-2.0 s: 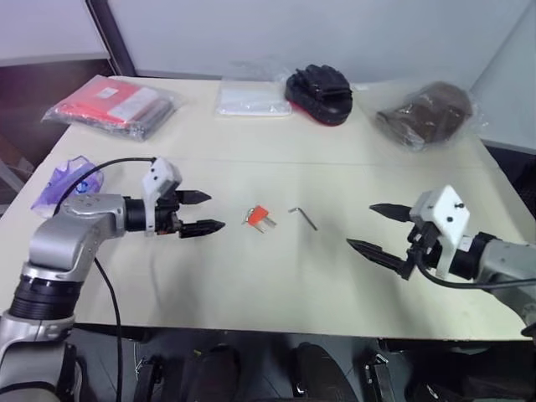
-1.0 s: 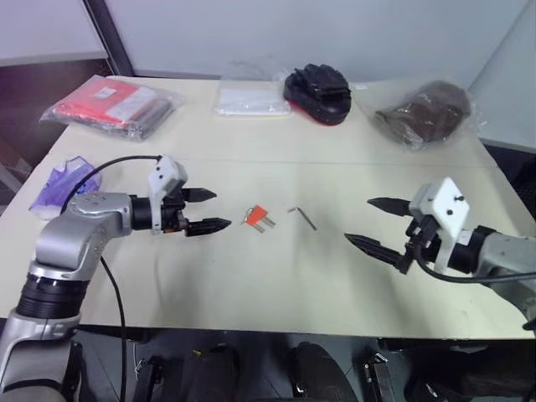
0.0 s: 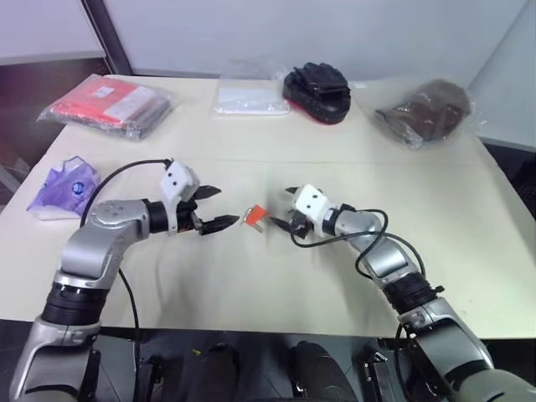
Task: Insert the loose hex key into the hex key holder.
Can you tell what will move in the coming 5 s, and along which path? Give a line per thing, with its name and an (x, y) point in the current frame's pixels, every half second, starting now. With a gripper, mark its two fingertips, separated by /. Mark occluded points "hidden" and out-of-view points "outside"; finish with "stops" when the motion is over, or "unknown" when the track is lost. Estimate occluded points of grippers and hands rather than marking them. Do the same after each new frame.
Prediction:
orange hex key holder with keys: (256, 217) (252, 218) (243, 221) (240, 223) (240, 224) (240, 219) (263, 196) (275, 179) (269, 179) stops
left gripper: (240, 217)/(222, 191) (241, 216)/(223, 190) (241, 214)/(221, 189) (236, 217)/(216, 192) (234, 215)/(213, 190) (235, 214)/(215, 189) (249, 188)/(231, 164) (274, 178)/(263, 152) (278, 182)/(271, 156) (277, 187)/(269, 161) (277, 181)/(269, 169)
right gripper: (269, 217)/(285, 189) (262, 221)/(277, 193) (250, 231)/(262, 202) (244, 236)/(253, 208) (245, 233)/(251, 215) (247, 225)/(250, 212) (271, 203)/(275, 188) (286, 187)/(286, 170) (283, 186)/(281, 168) stops

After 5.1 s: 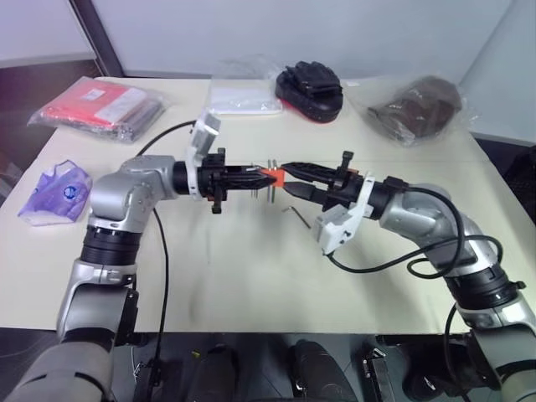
orange hex key holder with keys: (269, 178) (263, 174) (255, 167) (250, 162) (250, 165) (257, 166) (270, 163) (284, 153) stops
silver hex key: (297, 215) (297, 215) (297, 215) (297, 215) (297, 215) (313, 177) (331, 117) (311, 81) (296, 98) (293, 105) (290, 112)
left gripper: (277, 179)/(269, 171) (271, 174)/(263, 167) (262, 167)/(255, 161) (258, 163)/(250, 157) (257, 166)/(250, 160) (264, 167)/(257, 161) (277, 163)/(270, 158) (290, 153)/(282, 148) stops
right gripper: (282, 184)/(281, 166) (285, 193)/(291, 177) (287, 204)/(303, 189) (285, 216)/(305, 201) (286, 215)/(296, 206) (308, 171)/(313, 167) (329, 105)/(335, 101) (308, 64)/(314, 61) (294, 80)/(300, 78) (291, 88)/(297, 85) (288, 95)/(294, 92)

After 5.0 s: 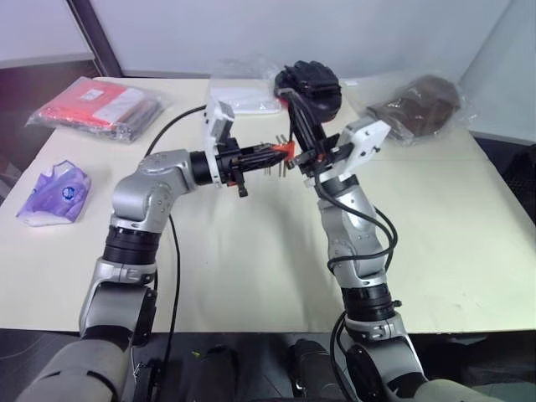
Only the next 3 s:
orange hex key holder with keys: (281, 154) (280, 154) (283, 161) (293, 179) (302, 198) (303, 216) (296, 227)
silver hex key: (290, 112) (290, 114) (294, 129) (302, 161) (310, 194) (310, 215) (303, 219)
left gripper: (287, 153)/(280, 148) (287, 153)/(280, 148) (291, 160)/(283, 155) (300, 178)/(292, 174) (309, 196)/(301, 193) (301, 208)/(291, 200) (274, 206)/(256, 186)
right gripper: (288, 95)/(294, 92) (289, 97)/(294, 94) (296, 114)/(307, 110) (313, 155)/(336, 145) (330, 196)/(365, 181) (340, 218)/(379, 199) (342, 233)/(377, 209)

